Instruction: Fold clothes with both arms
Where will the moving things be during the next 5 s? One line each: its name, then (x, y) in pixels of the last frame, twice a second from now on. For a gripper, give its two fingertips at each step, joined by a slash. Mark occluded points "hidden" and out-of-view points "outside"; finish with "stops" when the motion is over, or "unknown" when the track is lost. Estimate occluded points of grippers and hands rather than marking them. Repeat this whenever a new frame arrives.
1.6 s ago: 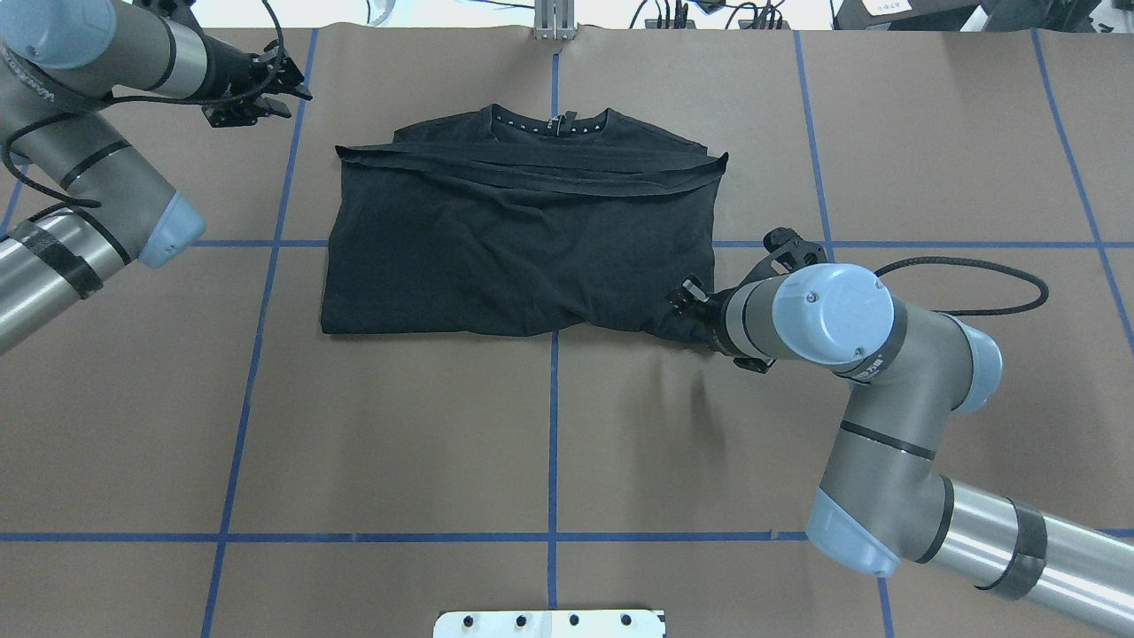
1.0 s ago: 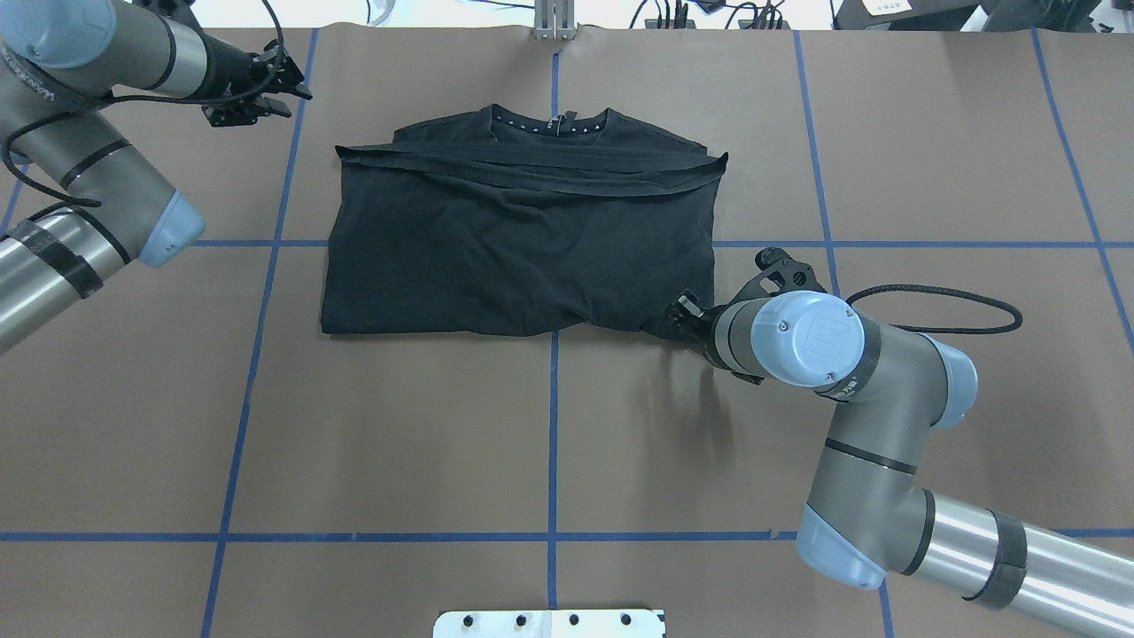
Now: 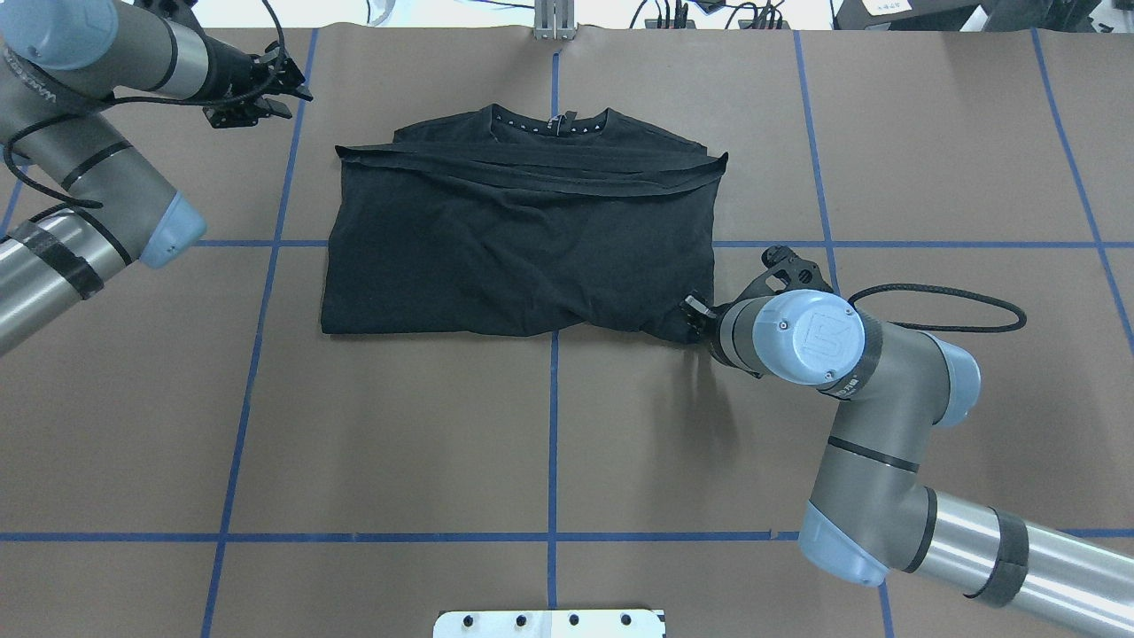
black T-shirt: (524, 227) (526, 228) (537, 245) (576, 302) (617, 372) (633, 413) stops
robot's left gripper: (289, 112)/(309, 96) (289, 112)/(309, 96) (290, 112)/(309, 96) (293, 109)/(312, 92) (299, 113)/(318, 96) (311, 118)/(330, 99) (319, 165)/(341, 142) (350, 270)/(376, 243) (377, 345)/(405, 318) (382, 372)/(411, 346) (380, 381)/(410, 355)
robot's right gripper: (698, 328)/(712, 341) (705, 329)/(706, 330) (727, 341)/(728, 342) (762, 436)/(763, 437) (773, 580)/(775, 581) outside (747, 600)/outside (729, 492)/(801, 542) (711, 436)/(777, 485) (712, 428)/(777, 477) (706, 425)/(770, 474)

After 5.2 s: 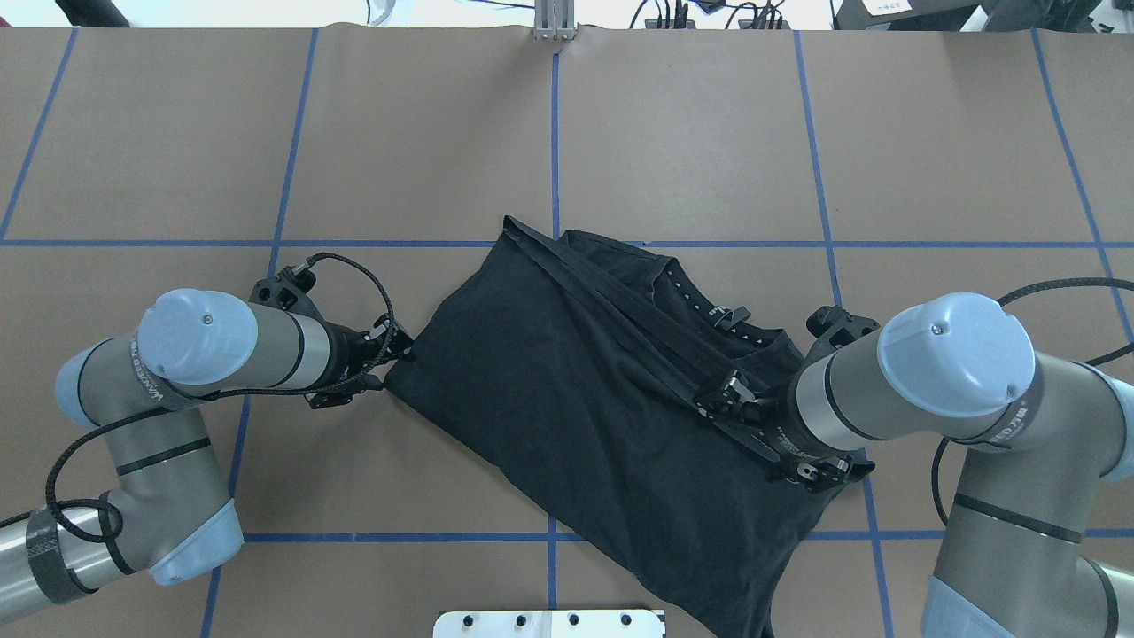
black T-shirt: (634, 418) (634, 418) (634, 418) (621, 410) (608, 402) (563, 342) (546, 307) (540, 296) stops
robot's left gripper: (379, 382)/(409, 356) (379, 391)/(409, 365) (383, 393)/(405, 374) (394, 382)/(395, 381) (383, 315)/(385, 314) (396, 167)/(398, 166) (437, 104)/(438, 103) (413, 104)/(439, 91) (365, 129)/(414, 103) stops
robot's right gripper: (704, 424)/(768, 472) (702, 423)/(766, 471) (702, 422)/(766, 471) (703, 420)/(767, 469) (705, 414)/(768, 463) (712, 400)/(774, 450) (716, 381)/(777, 432) (673, 366)/(731, 414) (637, 403)/(694, 448) (621, 421)/(674, 467) (619, 423)/(670, 468)

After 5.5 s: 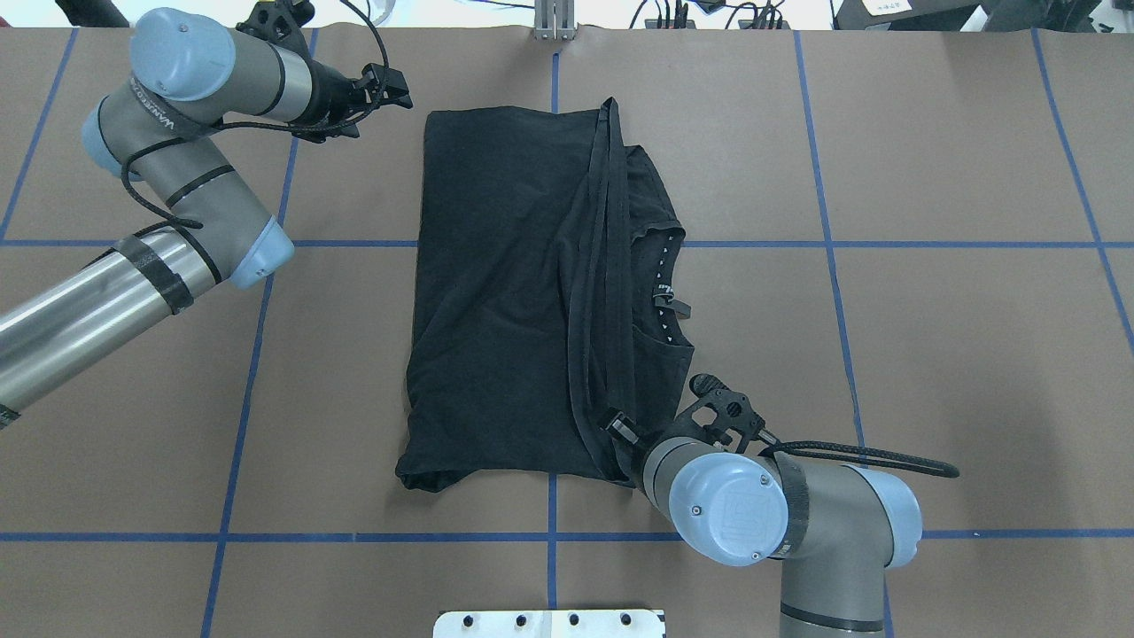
black T-shirt: (540, 296) (540, 296) (540, 296) (540, 296) (540, 296) (540, 296) (540, 296) (547, 304) (554, 315) (562, 326) (563, 328)
robot's left gripper: (359, 131)/(408, 105) (358, 131)/(407, 105) (358, 131)/(407, 106) (357, 132)/(406, 107) (357, 133)/(406, 107) (355, 134)/(404, 108) (351, 137)/(400, 109) (350, 194)/(391, 151) (359, 354)/(400, 304) (397, 477)/(442, 434) (410, 525)/(452, 492)
robot's right gripper: (617, 429)/(665, 471) (619, 432)/(664, 470) (617, 432)/(662, 471) (618, 433)/(662, 471) (619, 435)/(660, 469) (631, 446)/(644, 456) (636, 446)/(637, 447) (648, 451)/(649, 452) (671, 470)/(672, 471) stops

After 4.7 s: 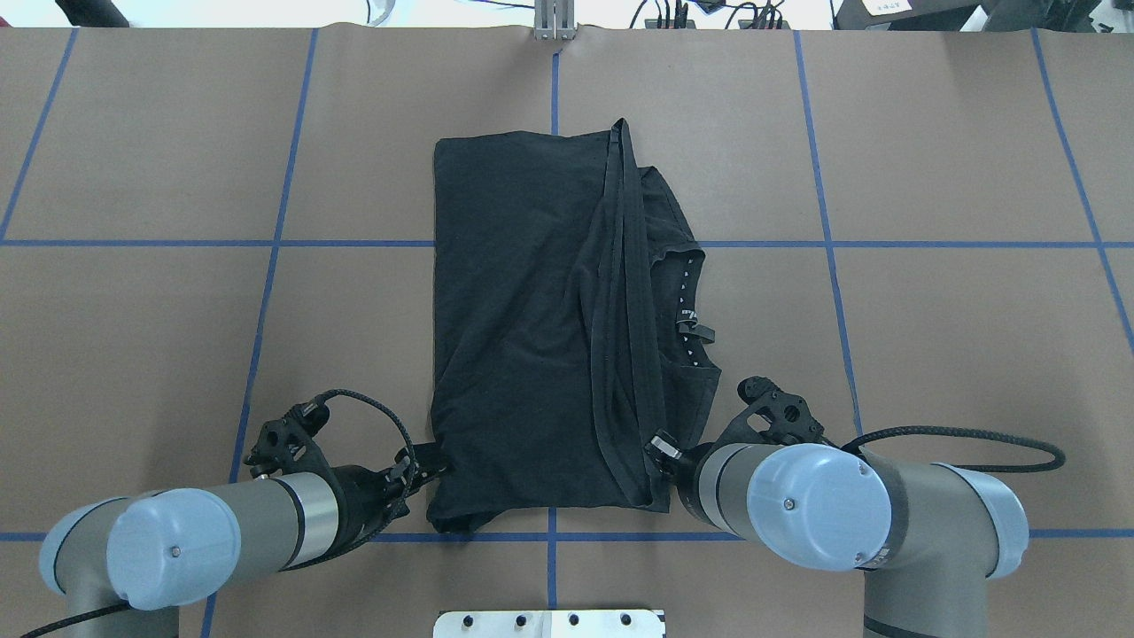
black T-shirt: (563, 328) (563, 328) (563, 328) (563, 328) (568, 335) (574, 355) (580, 383) (582, 369) (585, 329) (580, 320) (574, 310)
robot's left gripper: (404, 501)/(448, 463) (414, 535)/(454, 505) (416, 528)/(453, 501) (427, 513)/(449, 497) (444, 497)/(445, 496) (441, 529)/(442, 528) (434, 539)/(435, 537) (428, 460)/(428, 459) (435, 344)/(436, 342) (429, 277)/(430, 275) (427, 228)/(428, 226)
robot's right gripper: (671, 473)/(672, 474) (671, 474)/(672, 475) (671, 474)/(672, 475) (672, 474)/(673, 475) (670, 474)/(672, 475) (688, 495)/(689, 496) (707, 527)/(708, 528) (719, 456)/(721, 457) (704, 341)/(705, 342) (688, 283)/(689, 285) (674, 248)/(675, 249)

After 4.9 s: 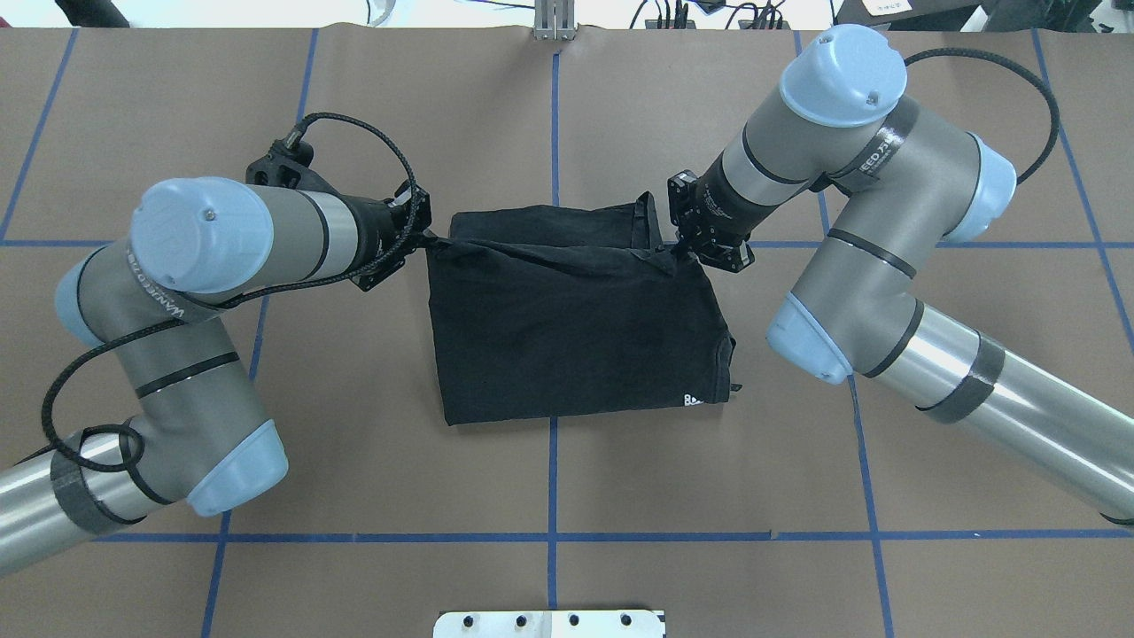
black T-shirt: (576, 314) (568, 297) stops
robot's left gripper: (427, 239)/(428, 238) (426, 198)/(428, 195) (405, 153)/(419, 131) (380, 144)/(406, 114) (256, 156)/(314, 142) (2, 149)/(68, 172) outside outside outside outside outside
robot's right gripper: (679, 256)/(680, 257) (660, 219)/(661, 222) (653, 147)/(677, 171) (669, 126)/(717, 171) (788, 138)/(848, 174) (971, 165)/(1037, 181) outside outside outside stops

